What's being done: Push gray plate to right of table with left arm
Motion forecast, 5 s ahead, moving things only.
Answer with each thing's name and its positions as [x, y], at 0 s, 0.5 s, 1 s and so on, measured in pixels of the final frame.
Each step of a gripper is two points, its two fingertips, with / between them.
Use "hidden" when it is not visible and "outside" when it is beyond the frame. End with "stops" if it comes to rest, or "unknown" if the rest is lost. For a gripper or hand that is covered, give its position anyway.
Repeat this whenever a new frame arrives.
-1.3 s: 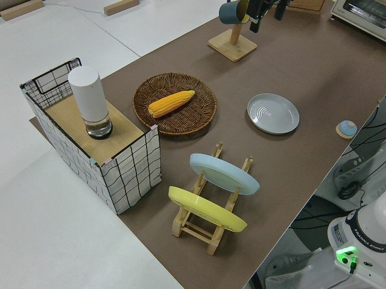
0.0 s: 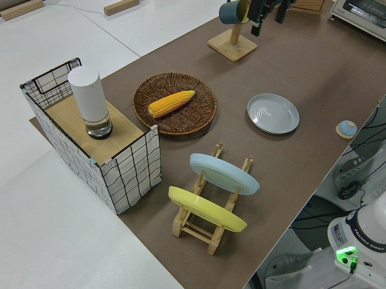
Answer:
gray plate: [273, 114] [273, 114] [273, 114] [273, 114] [273, 114] [274, 114] [275, 114] [277, 113] [285, 109] [296, 99] [307, 88]
black robot gripper: [255, 35]/[279, 22] [255, 35]/[279, 22] [253, 50]/[276, 37] [251, 69]/[272, 55] [248, 87]/[268, 73] [255, 103]/[269, 93] [263, 119]/[271, 112] [271, 133]/[273, 130] [275, 125]/[277, 123] [287, 115]/[290, 112] [301, 104]/[303, 101]

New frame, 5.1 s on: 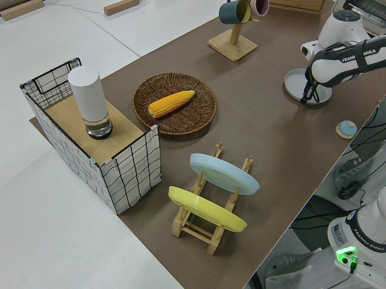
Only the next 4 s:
gray plate: [308, 87] [315, 78] [318, 74] [321, 71] stops
black robot gripper: [303, 102]/[305, 100] [311, 94]/[314, 91] [315, 91]/[321, 84] [318, 90]/[329, 78] [309, 83]/[323, 68] [281, 69]/[298, 56] [253, 54]/[272, 43] [255, 46]/[274, 34] [257, 38]/[276, 25]

